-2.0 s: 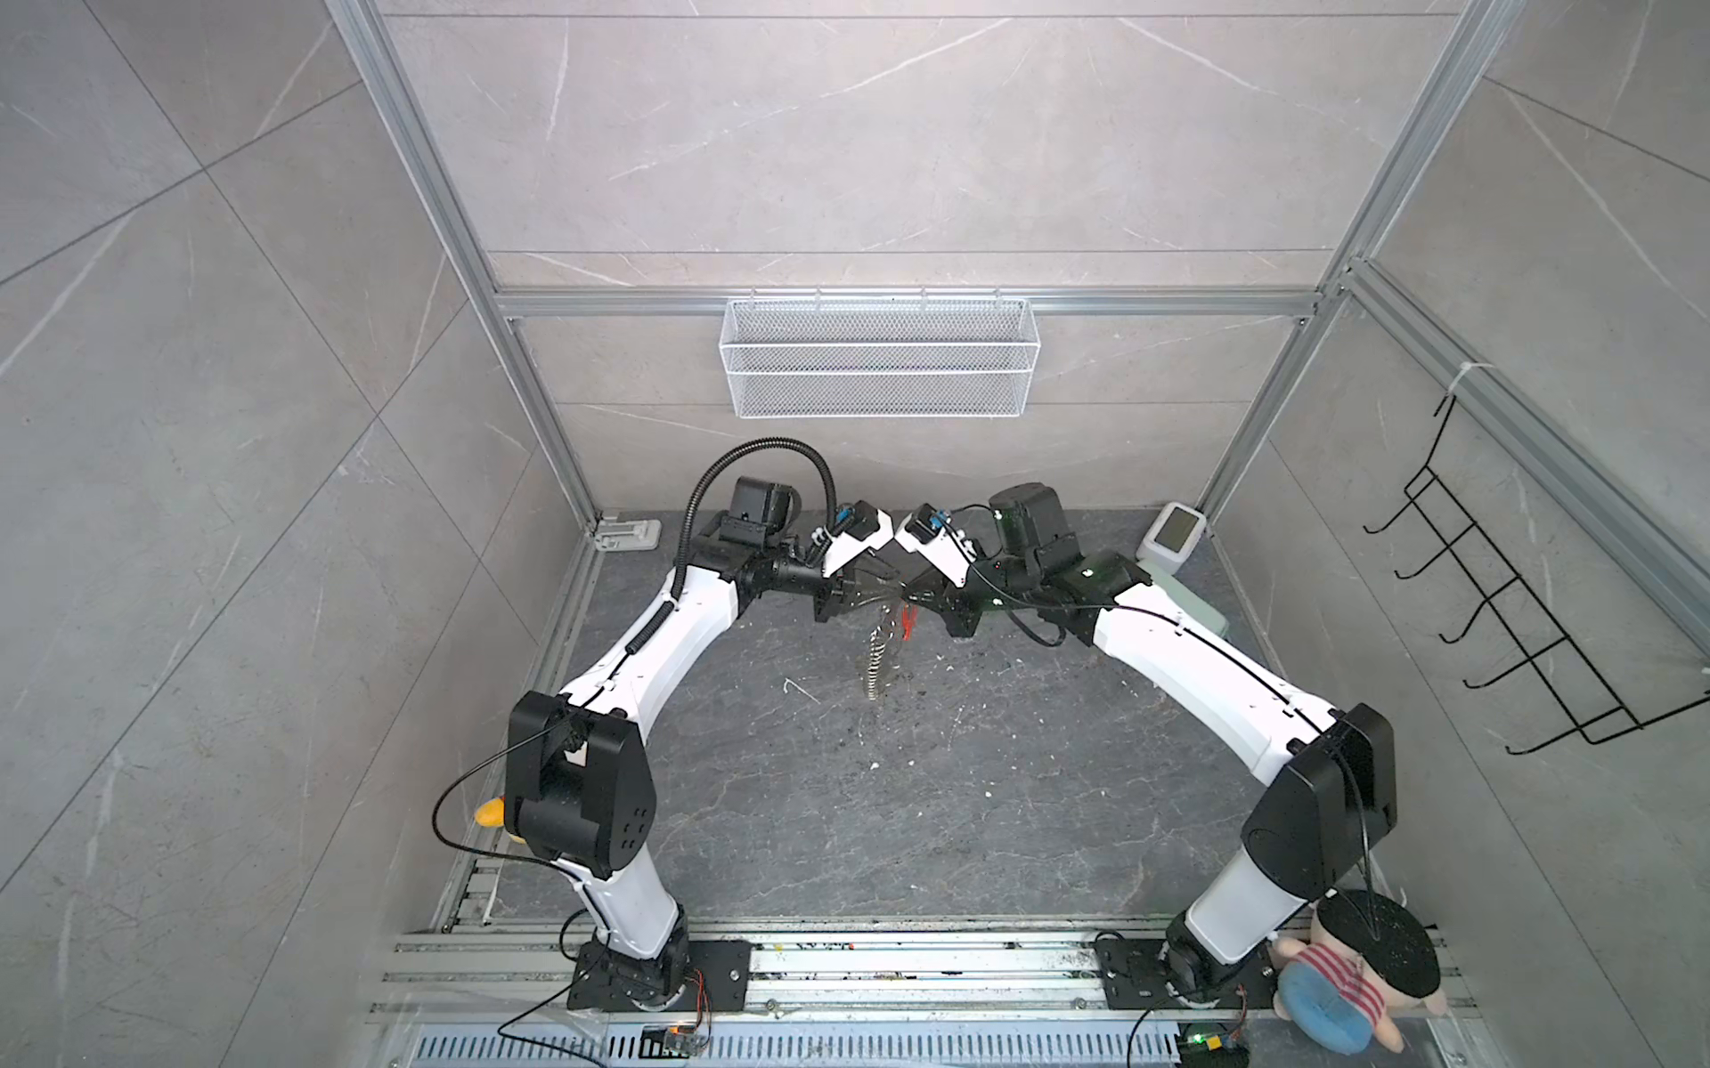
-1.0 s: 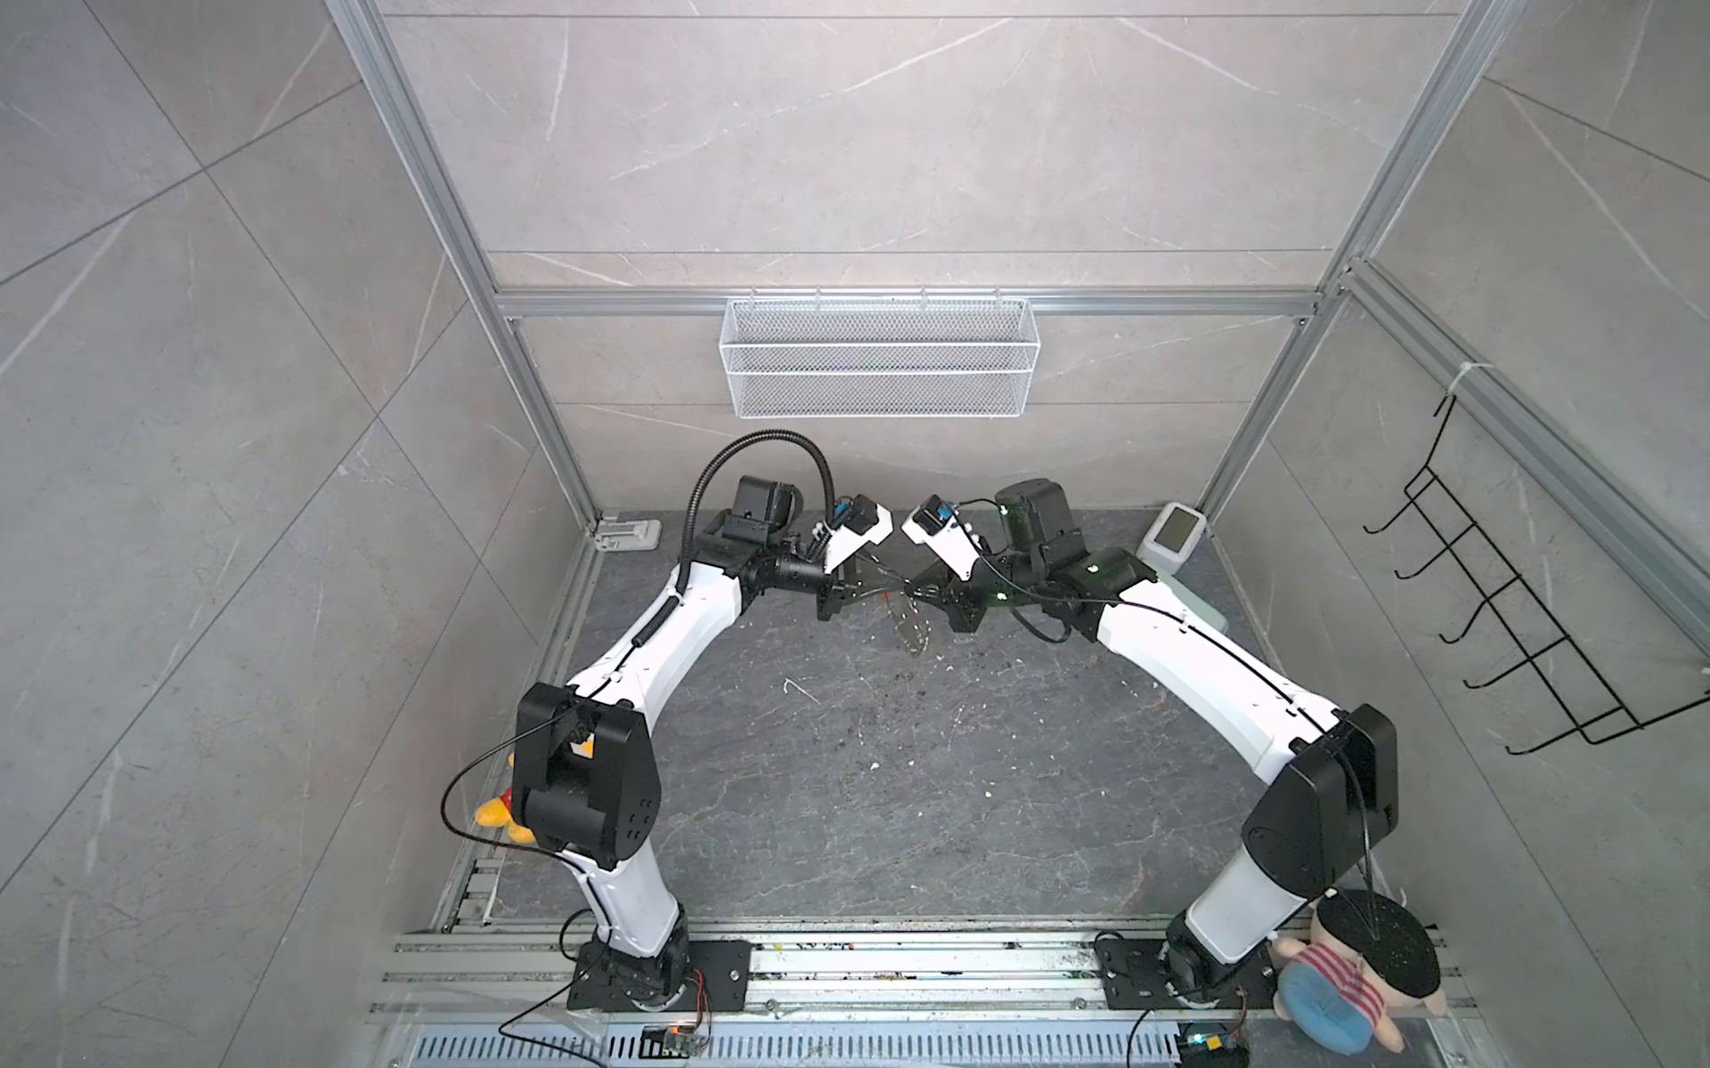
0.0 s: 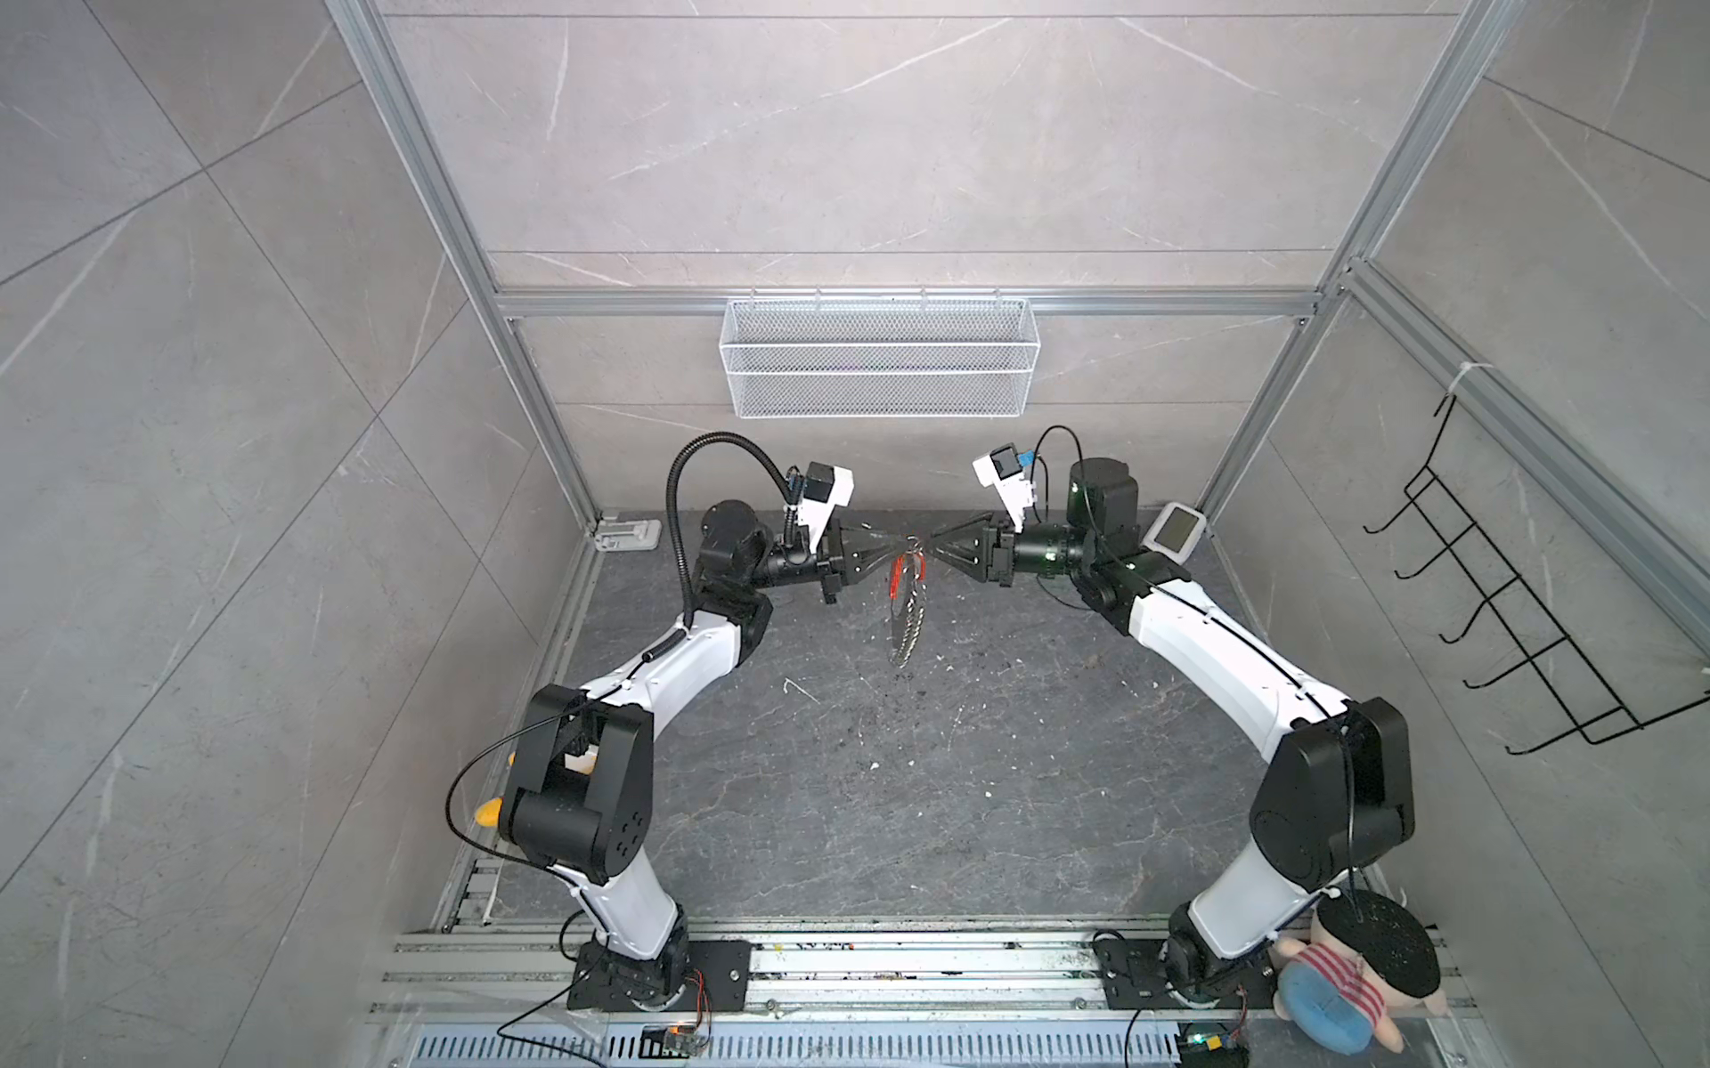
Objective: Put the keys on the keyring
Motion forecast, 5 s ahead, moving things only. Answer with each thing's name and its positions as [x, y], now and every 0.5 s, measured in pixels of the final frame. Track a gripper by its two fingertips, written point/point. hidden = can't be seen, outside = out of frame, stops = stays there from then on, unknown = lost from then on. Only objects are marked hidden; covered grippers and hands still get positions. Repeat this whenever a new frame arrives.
metal keyring plate with rings: [906, 609] [906, 593] [906, 575] [906, 584] [893, 561] [895, 561] [897, 576] [882, 563] [890, 569] [895, 569] [860, 553]
key with red tag: [895, 577] [884, 574] [899, 553] [903, 549] [908, 537] [904, 537] [903, 543] [930, 539] [906, 542] [871, 545] [847, 489]
red-headed key: [916, 566] [921, 568] [894, 524] [902, 525] [911, 507] [909, 507] [906, 524] [924, 515] [919, 521] [900, 526] [863, 494]
robot's left gripper: [907, 543]/[907, 543] [907, 541]/[907, 541] [898, 527]/[898, 527] [895, 519]/[895, 519] stops
robot's right gripper: [926, 546]/[931, 539] [922, 536]/[924, 531] [918, 535]/[918, 535] [910, 541]/[911, 540] [913, 535]/[916, 528] [912, 531]/[914, 525] [911, 528]/[911, 528] [889, 543]/[889, 543] [900, 560]/[900, 559] [910, 549]/[919, 537] [897, 536]/[898, 534]

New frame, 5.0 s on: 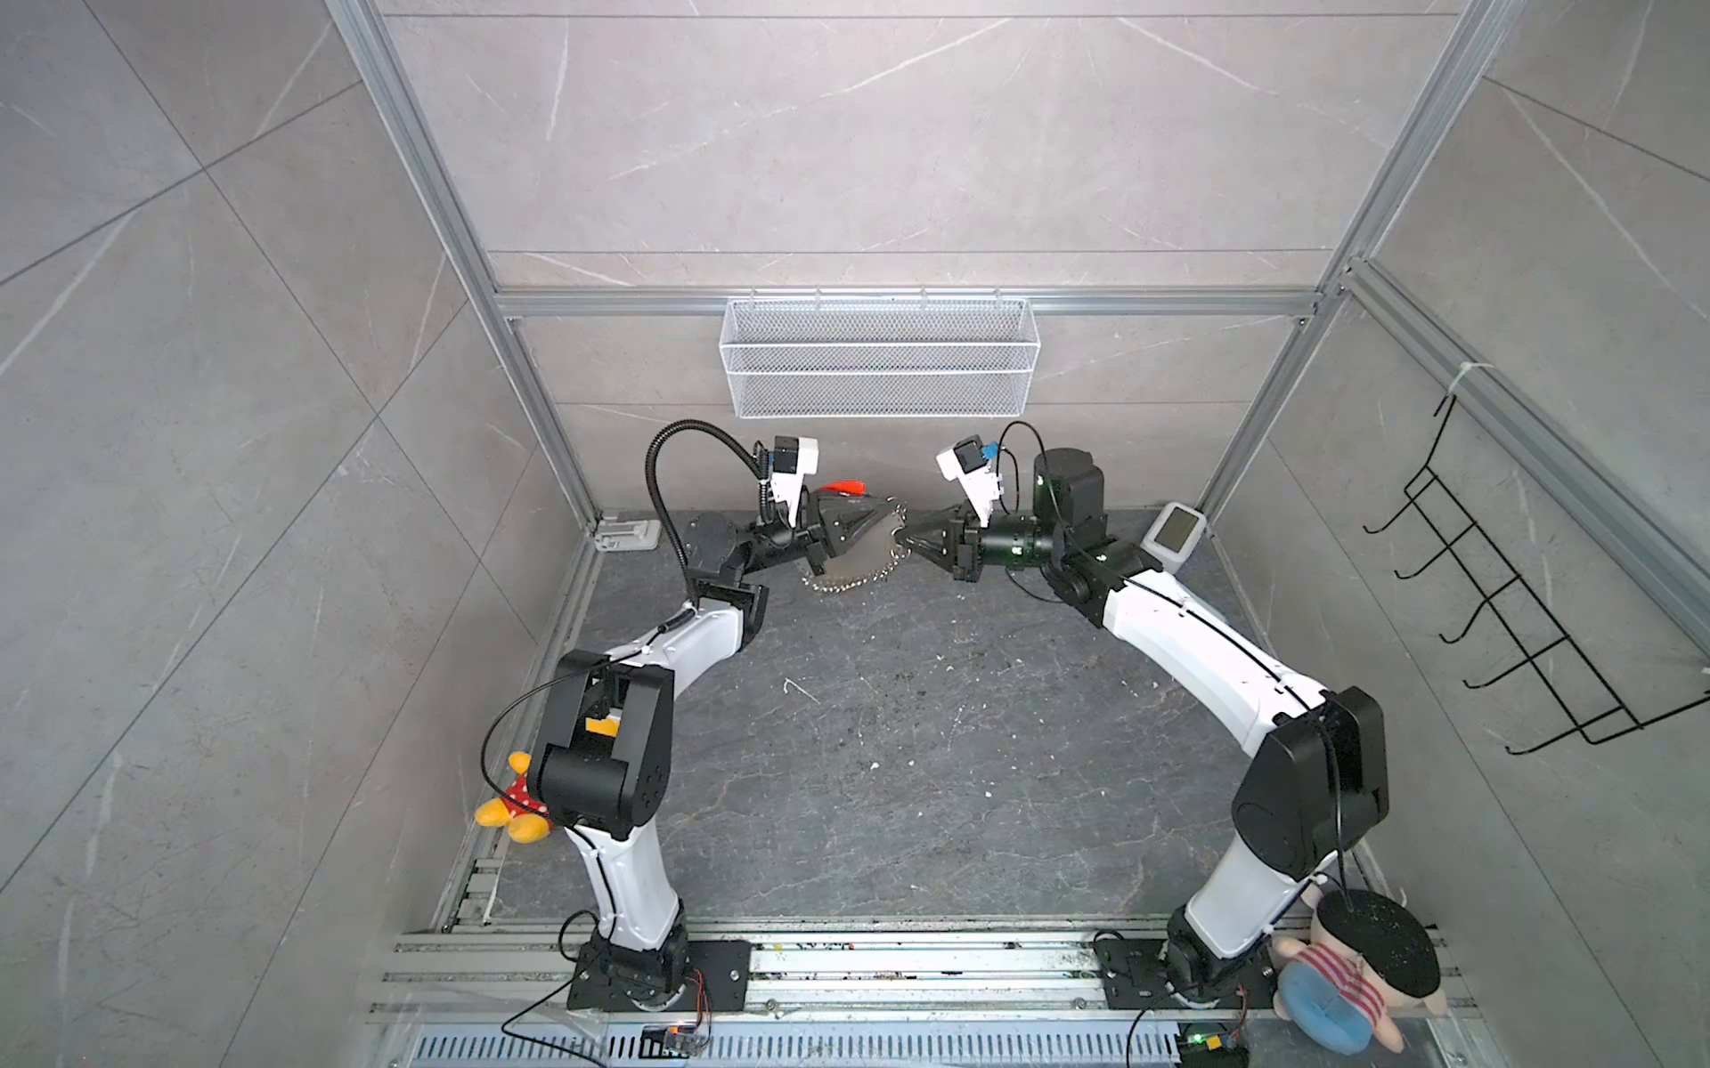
metal keyring plate with rings: [860, 553] [876, 550] [887, 566] [911, 566] [898, 566] [891, 580] [890, 595] [881, 603] stops
key with red tag: [847, 489] [876, 494] [908, 531] [892, 537] [870, 541] [887, 552] [914, 572] [916, 585] [922, 587] [910, 586] [892, 582]
red-headed key: [863, 494] [884, 491] [916, 513] [898, 523] [873, 514] [900, 537] [906, 557] [903, 576] [903, 574] [895, 565] [887, 555]
robot's left gripper: [890, 507]/[890, 507] [890, 504]/[890, 504] [894, 506]/[894, 506] [896, 507]/[896, 507] [896, 504]/[896, 504] [893, 503]/[894, 510] [879, 519]/[879, 524] [887, 565]/[887, 573] [880, 562]/[881, 573] stops
robot's right gripper: [897, 536]/[898, 534] [882, 562]/[889, 553] [920, 518]/[930, 505] [901, 514]/[906, 506] [899, 509]/[900, 509] [899, 521]/[899, 521] [908, 562]/[908, 562] [896, 563]/[896, 563] [894, 565]/[894, 565] stops

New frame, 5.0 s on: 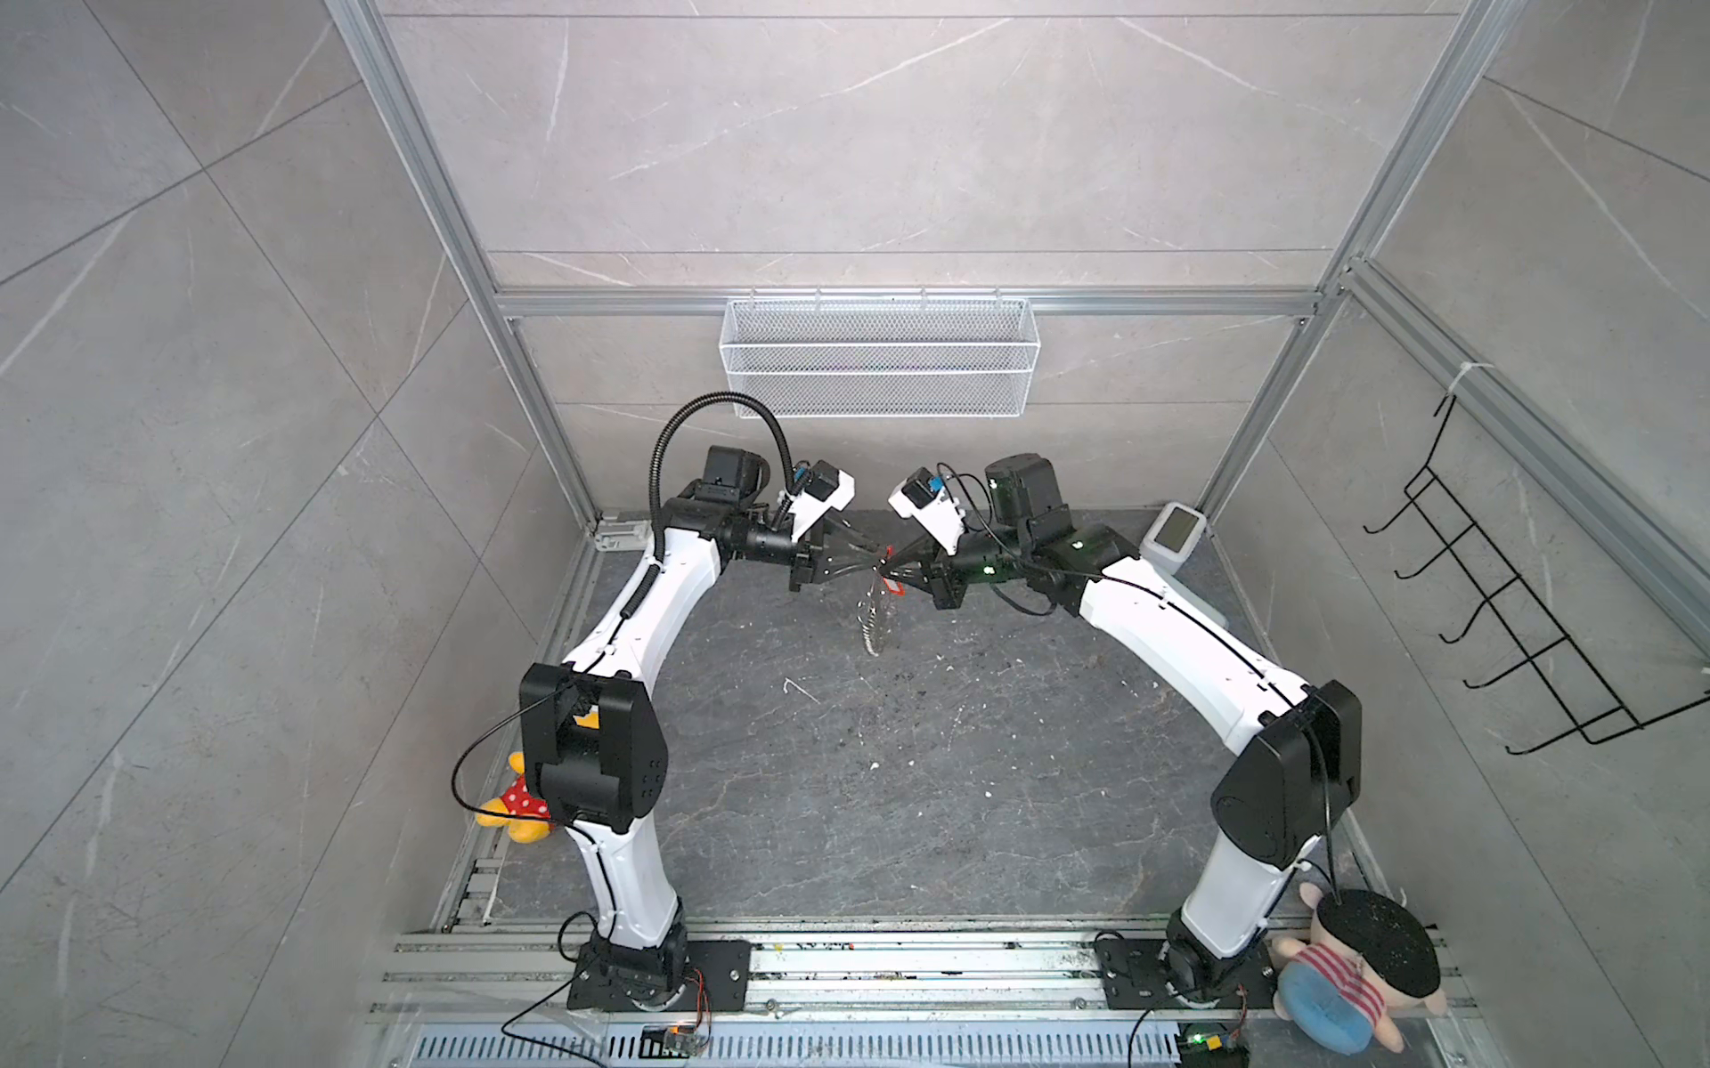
metal keyring plate with rings: [874, 611] [878, 611] [881, 611] [876, 611] [884, 611] [890, 569] [882, 565] [869, 554] [895, 568] stops
key with red tag: [892, 582] [890, 582] [877, 580] [860, 585] [890, 582] [879, 537] stops
red-headed key: [887, 555] [885, 569] [889, 578] [887, 582] [890, 569] [882, 510] stops
robot's left gripper: [878, 550]/[879, 561] [878, 557]/[878, 557] [879, 559]/[879, 564] [879, 564]/[879, 564] [883, 567]/[883, 567] [885, 520]/[885, 520] [884, 511]/[884, 511] stops
robot's right gripper: [882, 570]/[882, 570] [882, 565]/[882, 565] [880, 562]/[880, 562] [880, 562]/[880, 562] [906, 551]/[910, 545] [897, 534]/[902, 525] [887, 523]/[892, 513] [891, 528]/[892, 526] [911, 522]/[915, 520] stops

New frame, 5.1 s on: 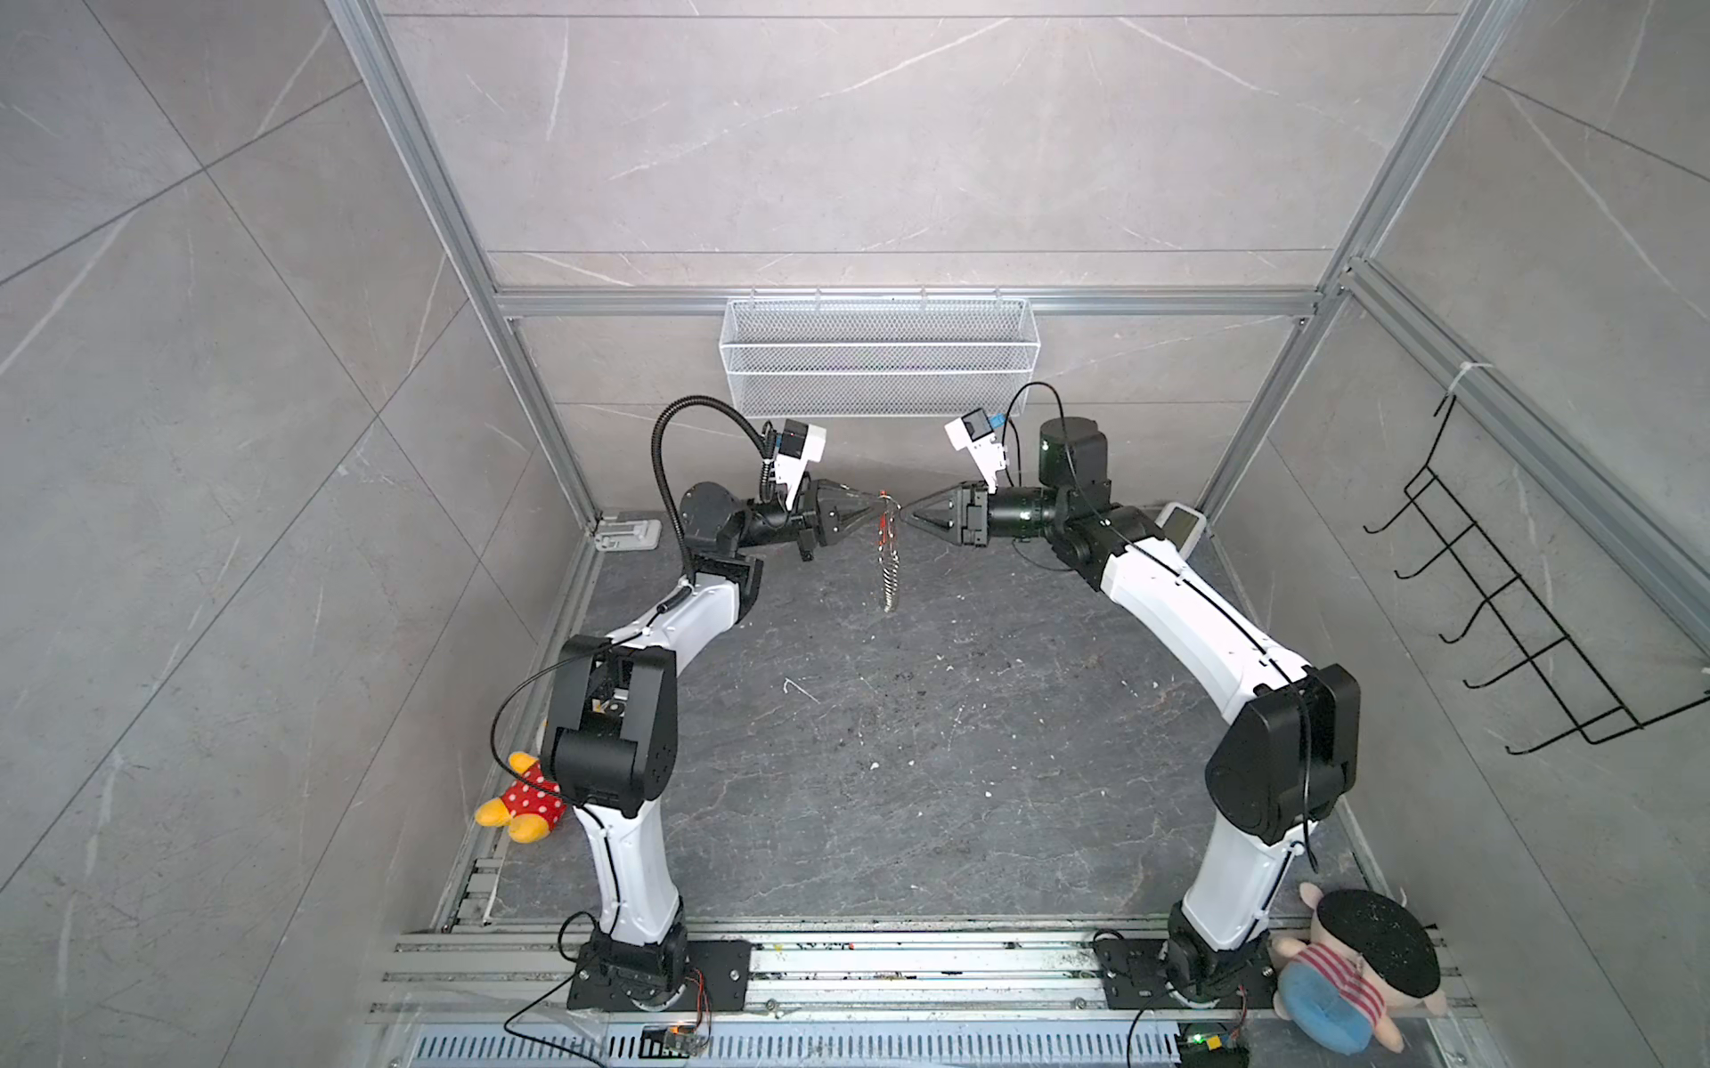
metal keyring plate with rings: [887, 558] [882, 558] [889, 560] [887, 558] [884, 556] [877, 549] [870, 543] [851, 537] [848, 528] [867, 535] [890, 542]
key with red tag: [884, 529] [898, 531] [888, 531] [884, 531] [883, 529] [878, 524] [874, 519] [861, 507] [851, 497] [877, 511] [882, 515]
red-headed key: [887, 513] [882, 529] [889, 517] [887, 515] [886, 511] [883, 500] [881, 490] [875, 479] [874, 473] [886, 477] [895, 483]
robot's right gripper: [901, 514]/[906, 511] [894, 512]/[898, 509] [904, 508]/[913, 503] [899, 511]/[905, 508] [897, 508]/[900, 507] [896, 509]/[896, 509] [894, 507]/[894, 507] [883, 496]/[883, 496] [877, 490]/[878, 491] [898, 500]/[905, 502] [920, 504]/[931, 501]

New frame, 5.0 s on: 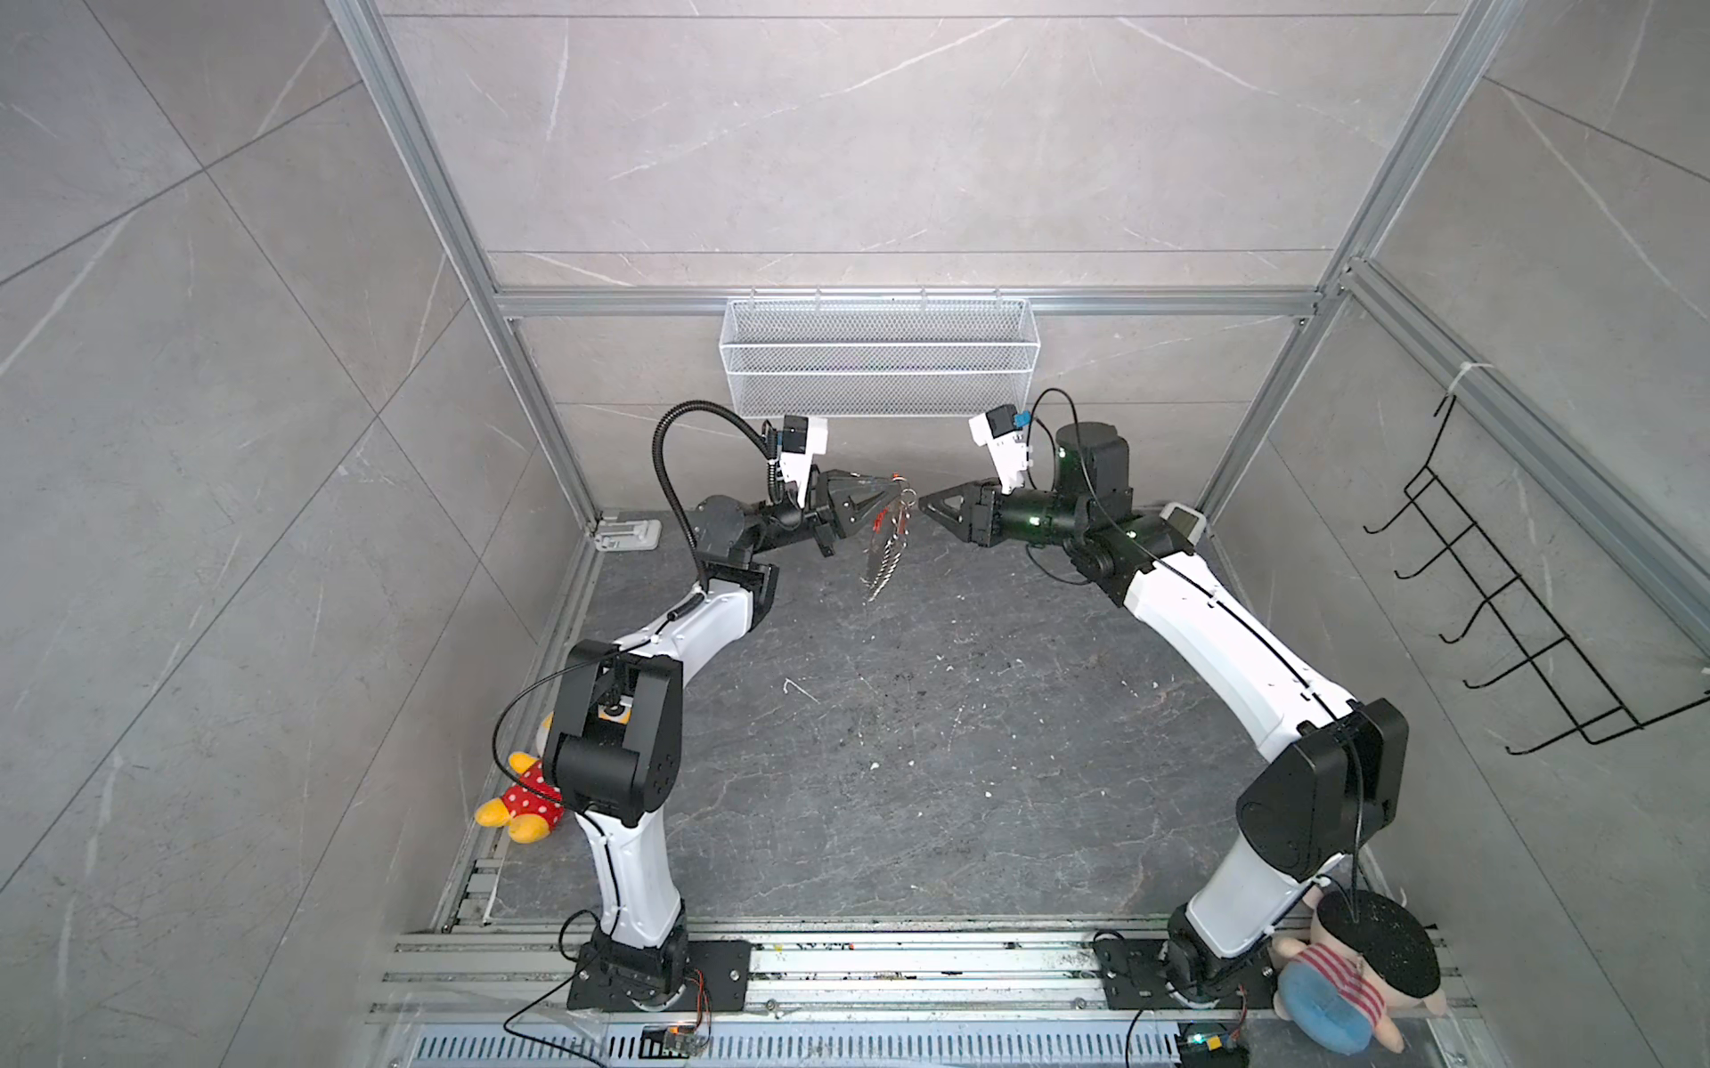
metal keyring plate with rings: [890, 542] [914, 539] [903, 540] [901, 539] [895, 558] [888, 588] [873, 608] stops
key with red tag: [882, 515] [908, 515] [906, 512] [901, 510] [902, 529] [904, 558] [901, 580] [903, 593] [909, 595] [909, 590] [885, 582]
red-headed key: [895, 483] [900, 478] [900, 493] [902, 482] [900, 502] [895, 541] [883, 572] stops
robot's left gripper: [899, 486]/[899, 486] [900, 482]/[900, 482] [902, 485]/[902, 485] [902, 483]/[902, 483] [895, 481]/[896, 489] [860, 517]/[862, 526] [869, 546]/[869, 558] [873, 538]/[873, 551] [869, 552]/[869, 561] stops
robot's right gripper: [920, 504]/[931, 501] [920, 492]/[930, 487] [912, 483]/[920, 475] [901, 491]/[901, 490] [904, 495]/[904, 495] [893, 548]/[893, 548] [883, 565]/[883, 565] stops

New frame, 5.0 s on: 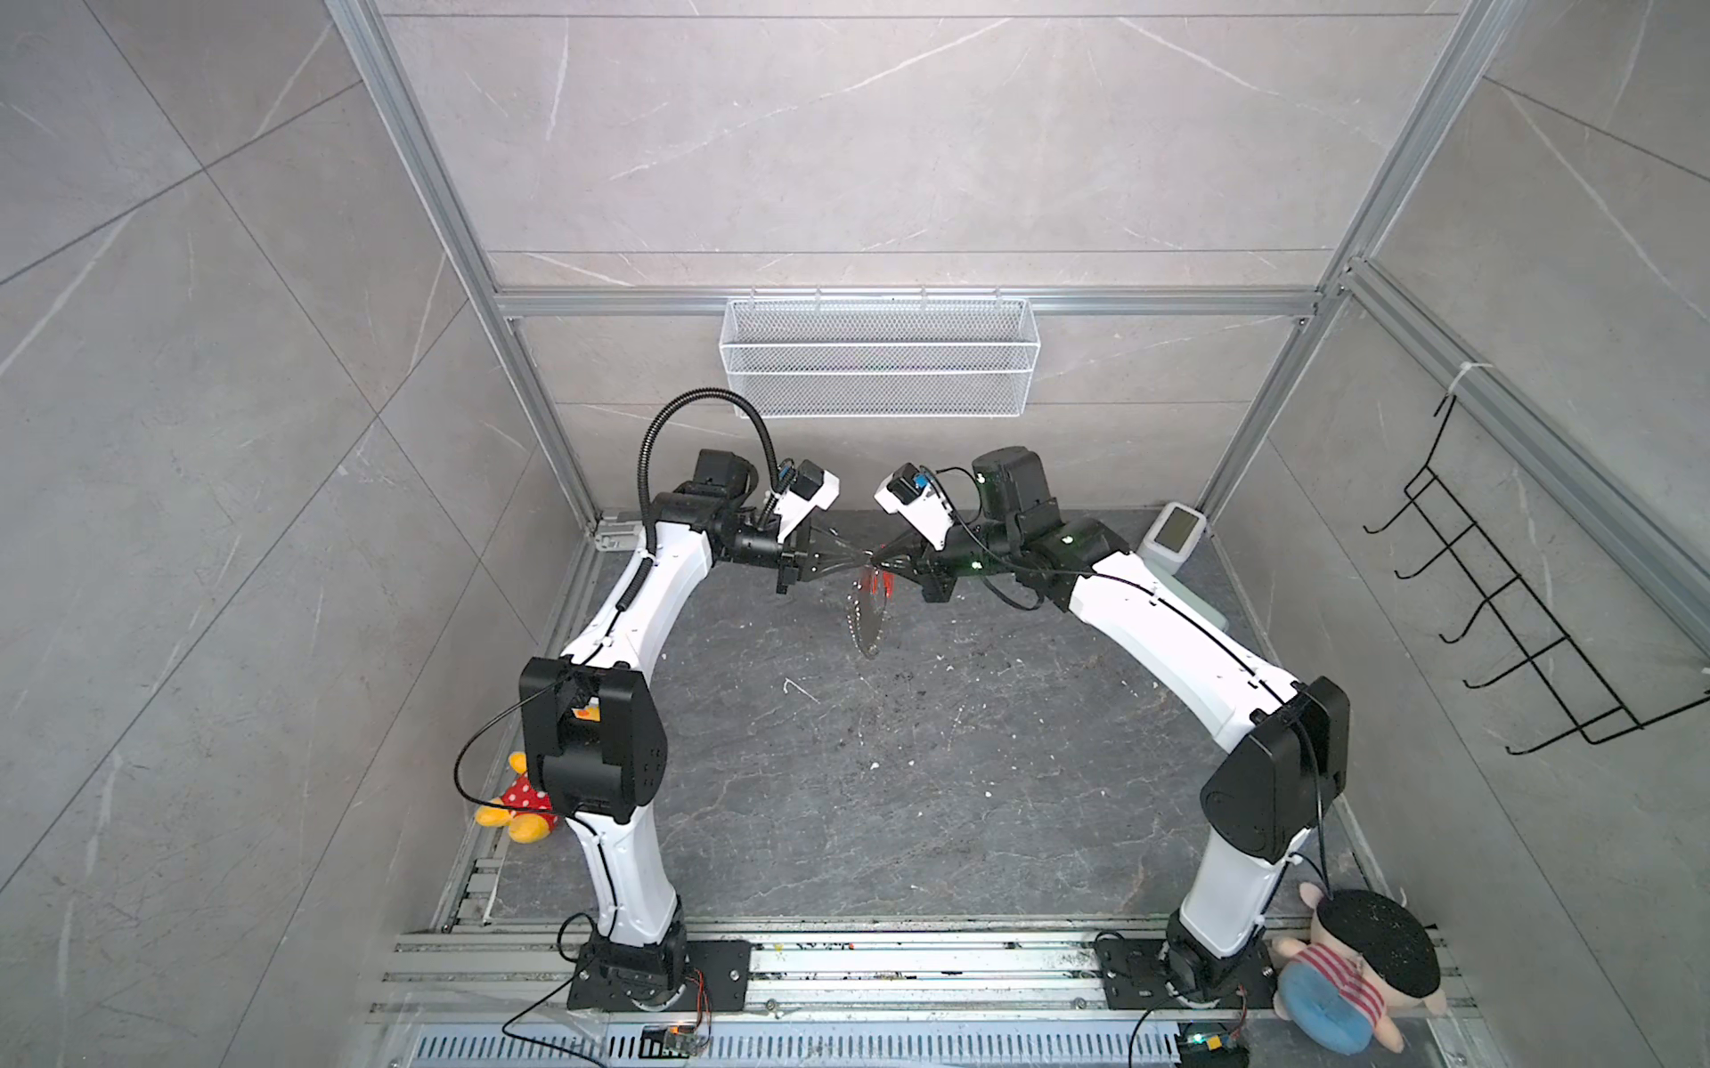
metal keyring plate with rings: [868, 611] [876, 606] [874, 583] [878, 567] [869, 551] [861, 550] [929, 548] [905, 553] stops
key with red tag: [887, 582] [860, 577] [854, 554] [878, 541] [885, 533] [901, 528] [904, 523] [912, 521] [899, 526] stops
red-headed key: [876, 577] [871, 566] [875, 537] [872, 533] [888, 503] [894, 497] [917, 513] [906, 499] [906, 514] [902, 486] [899, 488]
robot's left gripper: [867, 560]/[867, 560] [871, 556]/[871, 556] [873, 516]/[873, 516] [878, 516]/[878, 516] [882, 505]/[882, 505] [892, 496]/[892, 496] stops
robot's right gripper: [873, 561]/[873, 561] [911, 534]/[920, 525] [894, 522]/[898, 515] [891, 514]/[892, 512] [890, 511]/[890, 510] [883, 516]/[885, 514] [923, 513]/[931, 509] [921, 515]/[928, 509] [905, 505]/[912, 496] stops

